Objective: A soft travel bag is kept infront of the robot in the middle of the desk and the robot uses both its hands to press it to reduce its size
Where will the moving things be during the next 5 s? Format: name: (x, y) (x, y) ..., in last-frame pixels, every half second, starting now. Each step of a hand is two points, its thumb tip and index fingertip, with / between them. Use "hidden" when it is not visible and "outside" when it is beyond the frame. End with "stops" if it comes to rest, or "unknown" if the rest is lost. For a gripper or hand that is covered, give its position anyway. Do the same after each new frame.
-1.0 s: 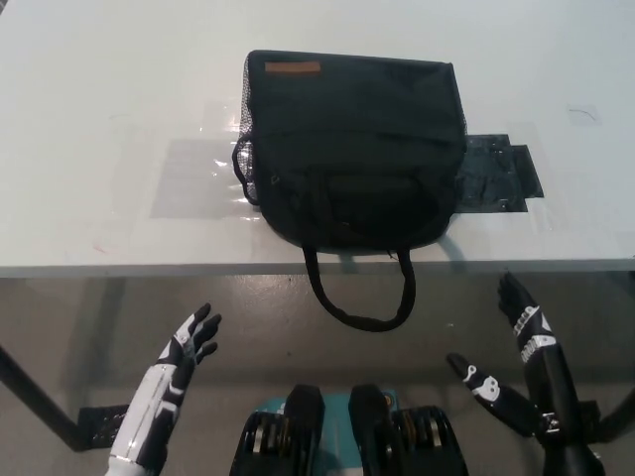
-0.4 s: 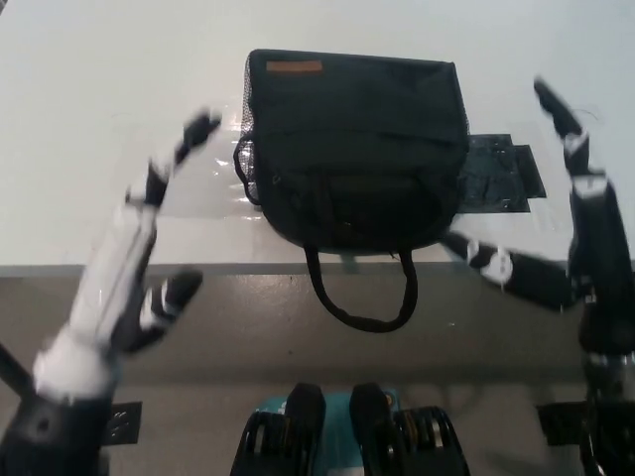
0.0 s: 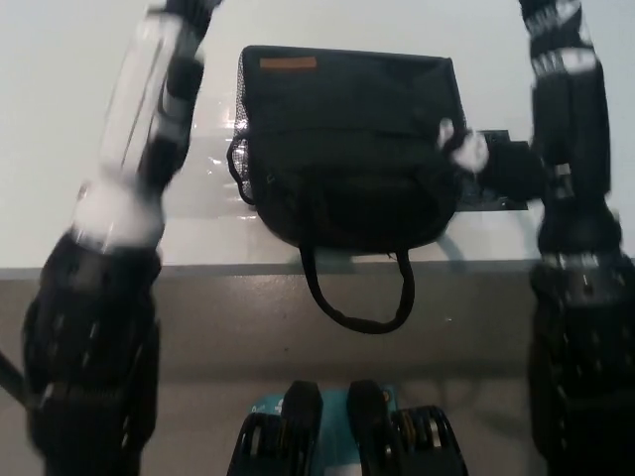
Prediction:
black soft travel bag: (351, 150) (351, 149) (353, 149) (352, 149) (351, 152) (350, 168) (353, 195) (352, 200) (354, 172) (353, 161) (353, 159)
left robot hand: (189, 59)/(230, 0) outside (371, 2)/(332, 0) (371, 58)/(329, 7) (345, 107)/(300, 55) (341, 151)/(296, 102) (351, 196)/(304, 148) (352, 203)/(305, 154) (336, 137)/(291, 88) (323, 46)/(275, 0) (357, 17)/(303, 0)
right robot hand: (417, 115)/(509, 0) (351, 0)/(432, 0) (361, 59)/(414, 0) (377, 73)/(418, 0) (362, 106)/(390, 13) (350, 145)/(380, 53) (354, 194)/(389, 105) (355, 200)/(392, 114) (366, 150)/(413, 62) (386, 97)/(436, 0) (401, 61)/(463, 0)

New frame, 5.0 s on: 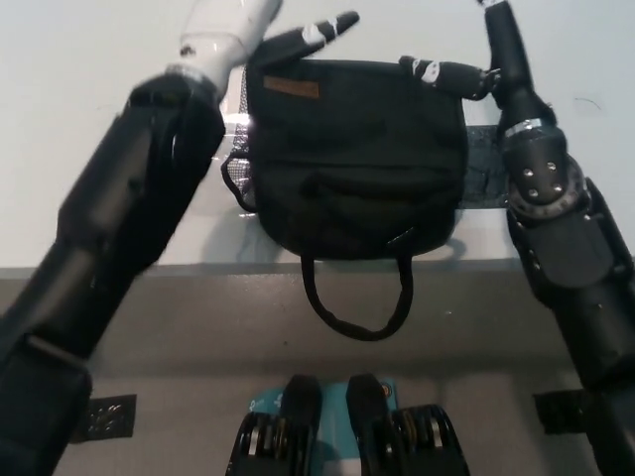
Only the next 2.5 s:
left robot hand: (357, 17)/(303, 0) (332, 162)/(301, 82) (236, 319)/(209, 227) (186, 446)/(186, 349) (167, 439)/(188, 371) (151, 438)/(184, 362)
right robot hand: (401, 61)/(463, 0) (443, 127)/(523, 5) (495, 286)/(591, 170) (473, 445)/(549, 328) (463, 467)/(517, 368) (455, 453)/(523, 361)

